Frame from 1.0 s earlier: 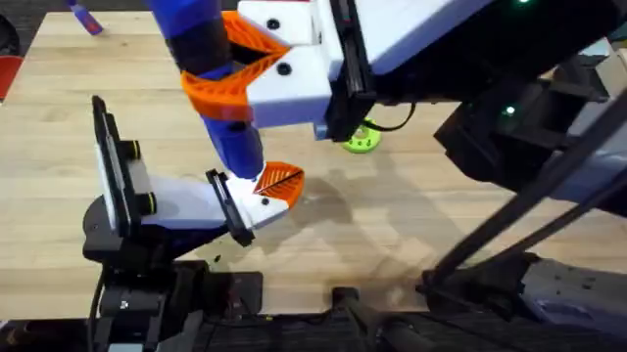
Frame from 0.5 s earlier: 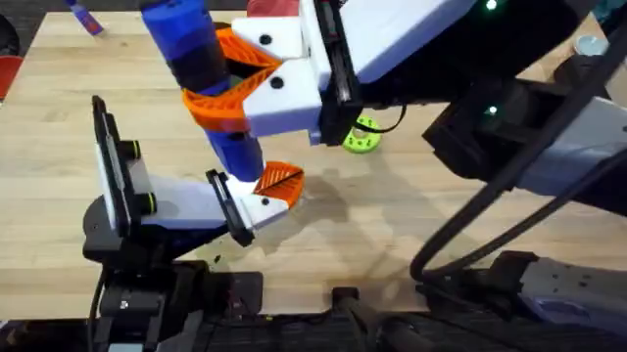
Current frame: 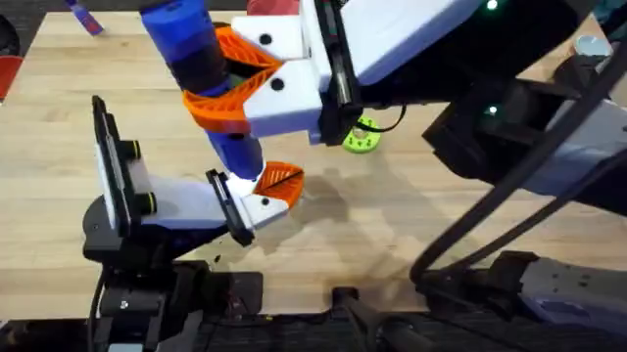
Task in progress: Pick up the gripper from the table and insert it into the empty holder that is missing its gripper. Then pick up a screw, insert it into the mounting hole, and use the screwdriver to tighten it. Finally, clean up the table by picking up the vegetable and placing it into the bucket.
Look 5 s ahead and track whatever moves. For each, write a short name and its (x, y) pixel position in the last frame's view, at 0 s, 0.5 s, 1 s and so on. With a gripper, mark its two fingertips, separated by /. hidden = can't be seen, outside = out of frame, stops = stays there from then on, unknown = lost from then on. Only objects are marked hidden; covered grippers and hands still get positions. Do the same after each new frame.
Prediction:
blue electric screwdriver: (206, 90) (206, 91) (206, 91) (206, 91) (200, 80) (244, 50) (334, 32) (438, 85) (440, 97) (442, 109) (443, 118)
right gripper: (183, 93)/(192, 41) (183, 95)/(191, 44) (182, 95)/(191, 44) (182, 95)/(191, 44) (175, 83)/(185, 29) (208, 43)/(221, 11) (287, 17)/(303, 13) (400, 91)/(412, 69) (404, 109)/(417, 81) (409, 126)/(423, 92) (407, 133)/(427, 93)

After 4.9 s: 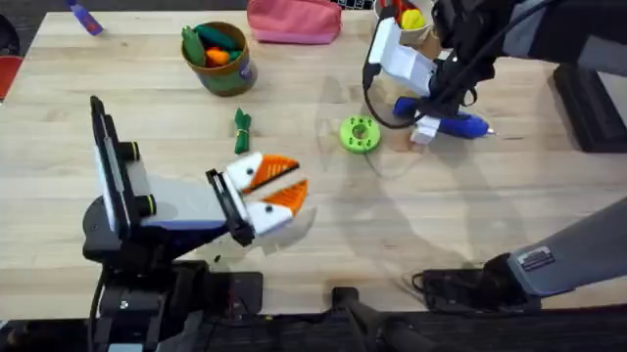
green toy vegetable bundle: (242, 131) (242, 131) (242, 131) (242, 131) (242, 131) (242, 131) (242, 131) (242, 131) (236, 110) (204, 38) (209, 31)
left gripper: (299, 163)/(308, 179) (286, 149)/(309, 177) (272, 134)/(310, 175) (221, 117)/(276, 138) (212, 96)/(268, 109) (194, 108)/(250, 114) (217, 128)/(267, 131) (235, 133)/(250, 137) (228, 109)/(243, 111) (199, 32)/(214, 34) (203, 26)/(219, 28)
right gripper: (412, 141)/(427, 102) (383, 102)/(425, 58) (354, 64)/(423, 14) (408, 99)/(480, 71) (392, 123)/(460, 99) stops

